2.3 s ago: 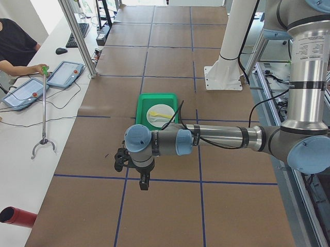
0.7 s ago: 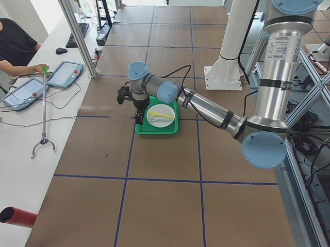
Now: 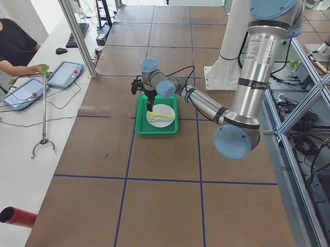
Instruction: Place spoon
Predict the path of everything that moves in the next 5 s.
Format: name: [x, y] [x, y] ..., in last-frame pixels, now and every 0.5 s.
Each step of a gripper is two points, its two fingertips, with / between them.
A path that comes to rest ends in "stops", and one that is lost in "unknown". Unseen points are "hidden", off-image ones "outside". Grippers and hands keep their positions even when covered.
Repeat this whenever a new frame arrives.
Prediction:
yellow plastic spoon: [160, 115] [160, 115] [160, 115] [160, 115] [160, 115] [160, 114] [161, 113] [161, 113] [160, 106] [159, 99] [158, 96]
robot gripper: [150, 111]/[150, 110] [153, 114]/[153, 112] [157, 116]/[157, 114] [157, 117]/[157, 114] [158, 117]/[158, 115] [159, 116]/[159, 114] [159, 115]/[159, 113] [159, 114]/[159, 113] [159, 107]/[159, 106] [158, 100]/[158, 99] [157, 97]/[157, 96]

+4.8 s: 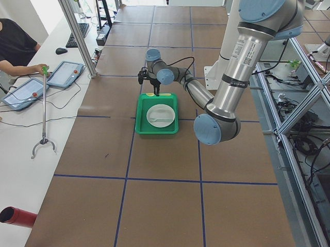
yellow plastic spoon: [158, 95] [158, 98] [158, 101] [158, 102] [158, 102] [158, 102] [158, 102] [158, 102] hidden [158, 102] [158, 102]
robot gripper: [157, 96]/[157, 94] [157, 99]/[157, 98] [157, 101]/[157, 100] [157, 102]/[157, 100] [156, 100]/[156, 98] [154, 96]/[154, 94] [142, 96]/[142, 95] [130, 106]/[130, 104] [122, 145]/[123, 143] [132, 174]/[133, 172] [138, 185]/[138, 183]

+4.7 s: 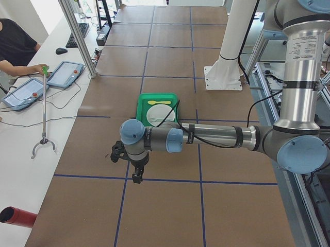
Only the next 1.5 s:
metal reacher tool with green handle: [44, 113] [44, 110] [43, 107] [42, 105]
robot gripper: [137, 183]/[137, 181] [138, 186]/[139, 184] [140, 189]/[141, 187] [141, 190]/[142, 188]

